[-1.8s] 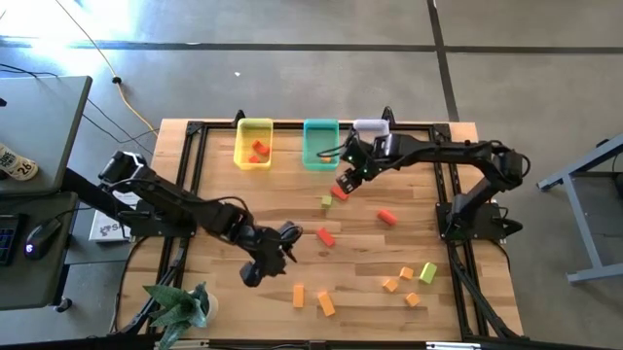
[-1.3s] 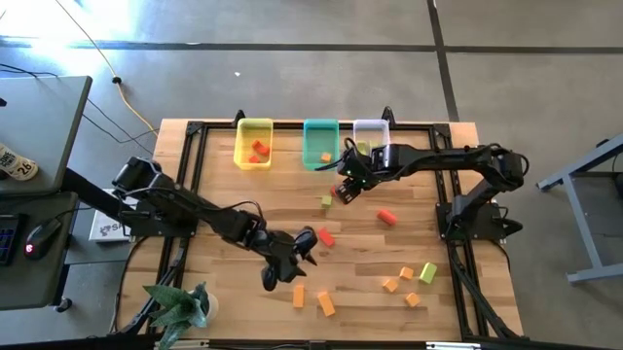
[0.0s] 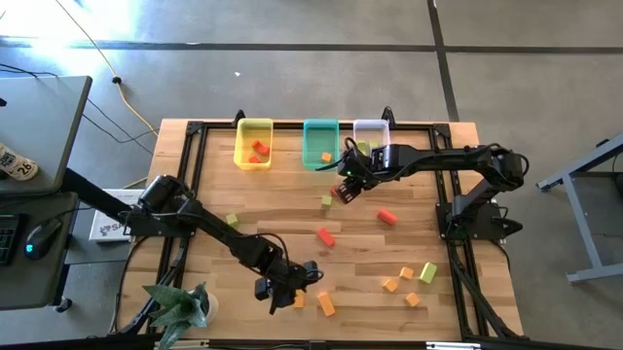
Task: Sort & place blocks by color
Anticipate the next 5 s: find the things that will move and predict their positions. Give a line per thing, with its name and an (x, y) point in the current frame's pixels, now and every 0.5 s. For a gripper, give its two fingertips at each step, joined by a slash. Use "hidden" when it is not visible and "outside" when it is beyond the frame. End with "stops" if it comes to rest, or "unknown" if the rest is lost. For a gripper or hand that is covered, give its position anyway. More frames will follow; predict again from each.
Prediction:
long orange block: (298, 296) (298, 296) (299, 296) (301, 292) (302, 287) (301, 282) stops
robot's left gripper: (305, 292)/(293, 295) (304, 291)/(292, 294) (304, 292)/(293, 294) (300, 290)/(295, 292) (303, 275)/(303, 276) (306, 270)/(305, 271) (316, 267)/(316, 268) (314, 271)/(312, 274) (312, 277)/(303, 285) (307, 281)/(297, 288) (308, 272)/(299, 279)

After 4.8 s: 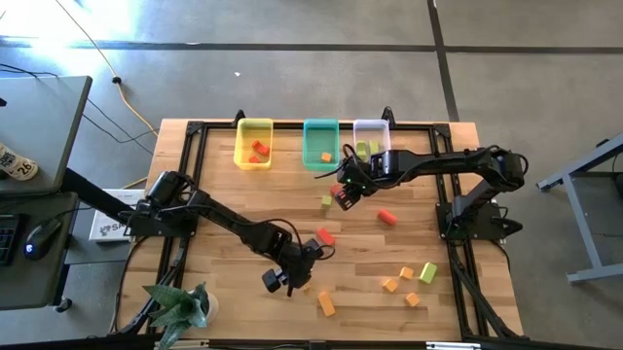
long orange block: (301, 282) (301, 282) (306, 278) (308, 274) (314, 253) (318, 200) (319, 156) (319, 140) (316, 144) stops
robot's left gripper: (309, 273)/(299, 280) (305, 276)/(295, 282) (307, 272)/(298, 279) (306, 271)/(302, 276) (311, 251)/(308, 256) (318, 198)/(318, 204) (317, 148)/(319, 153) (314, 138)/(319, 148) (317, 148)/(322, 160) (321, 166)/(324, 178) (324, 175)/(326, 188)
robot's right gripper: (348, 193)/(355, 188) (348, 193)/(355, 188) (348, 193)/(355, 188) (348, 193)/(355, 188) (350, 186)/(356, 180) (351, 163)/(357, 158) (353, 156)/(358, 151) (359, 189)/(366, 186) (370, 222)/(377, 220) (398, 246)/(407, 245) (411, 261)/(422, 261)

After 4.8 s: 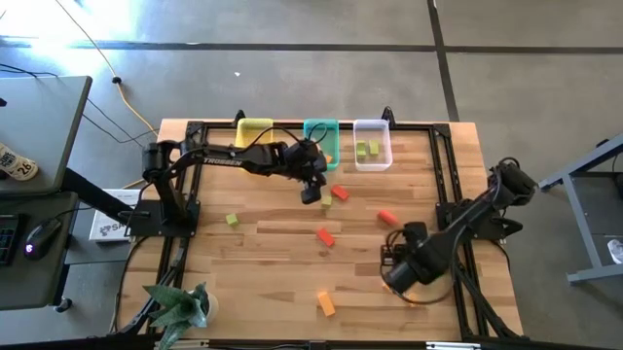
orange cube: hidden hidden hidden hidden hidden hidden hidden hidden (346, 168) (342, 120) (327, 128)
robot's left gripper: (323, 171)/(326, 184) (326, 179)/(327, 192) (326, 179)/(328, 192) (326, 180)/(328, 193) (323, 175)/(326, 188) (321, 163)/(325, 177) (295, 158)/(299, 172) (291, 156)/(293, 170) (286, 148)/(289, 161) (269, 149)/(275, 161) (251, 165)/(258, 177)
robot's right gripper: (406, 254)/(416, 254) (425, 265)/(435, 265) (414, 267)/(424, 266) (408, 276)/(415, 269) (407, 277)/(412, 268) (407, 275)/(411, 268) (402, 271)/(405, 266) (376, 229)/(380, 226) (342, 172)/(346, 170) (337, 122)/(341, 120) (323, 133)/(326, 130)

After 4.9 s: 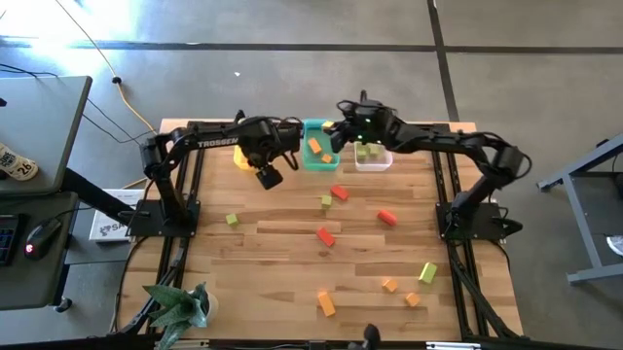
orange cube: (328, 125) (320, 136) hidden hidden (330, 153) stops
robot's left gripper: (253, 162)/(260, 174) (250, 168)/(257, 180) (243, 174)/(250, 187) (243, 185)/(251, 198) (242, 196)/(249, 209) (231, 206)/(237, 219) (226, 213)/(231, 224) (228, 210)/(233, 222) (228, 209)/(232, 223) (230, 209)/(234, 223) (230, 214)/(231, 220)
robot's right gripper: (325, 130)/(328, 127) (319, 140)/(322, 137) (319, 143)/(325, 137) (320, 140)/(326, 132) (314, 128)/(320, 119) (313, 125)/(319, 116) (313, 126)/(319, 117) (313, 124)/(320, 116) (312, 125)/(320, 118) (309, 129)/(318, 122) (308, 135)/(316, 128)

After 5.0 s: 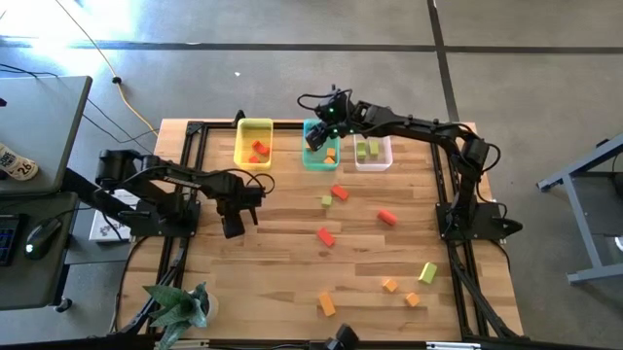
green cube: hidden hidden (260, 207) (278, 188) (285, 168) (285, 157) (284, 156) (288, 155) hidden hidden (376, 156)
robot's left gripper: (230, 214)/(231, 220) (235, 219)/(236, 224) (262, 205)/(262, 211) (282, 184)/(283, 191) (289, 165)/(290, 172) (290, 154)/(291, 161) (289, 154)/(291, 163) (288, 149)/(292, 164) (283, 139)/(289, 153) (275, 132)/(283, 144) (274, 133)/(282, 146)
robot's right gripper: (308, 135)/(316, 128) (302, 148)/(309, 143) (294, 167)/(299, 166) (285, 169)/(290, 168) (284, 163)/(288, 163) (285, 162)/(288, 162) (283, 162)/(285, 163) (284, 160)/(287, 160) (318, 150)/(322, 149) (363, 139)/(368, 137) (372, 150)/(377, 146)

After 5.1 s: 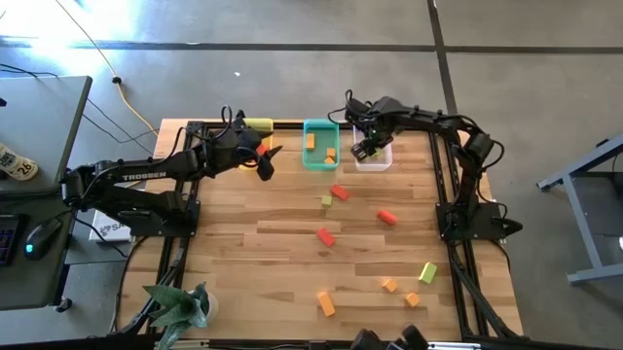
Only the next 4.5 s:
red cylinder block: (386, 217) (386, 217) (386, 217) (386, 217) (386, 217) (386, 217) (384, 216) (376, 214) (348, 207) (331, 179)
robot's left gripper: (274, 134)/(282, 146) (275, 142)/(282, 154) (275, 142)/(281, 155) (275, 142)/(281, 155) (274, 143)/(282, 154) (274, 143)/(282, 153) (274, 145)/(282, 152) (275, 147)/(283, 154) (285, 170)/(287, 179) (291, 164)/(290, 177)
robot's right gripper: (372, 152)/(378, 148) (373, 169)/(383, 163) (377, 192)/(386, 183) (396, 194)/(403, 183) (392, 213)/(400, 205) (389, 221)/(397, 213) (391, 222)/(396, 215) (380, 222)/(382, 219) (349, 216)/(351, 213) (330, 186)/(332, 183)

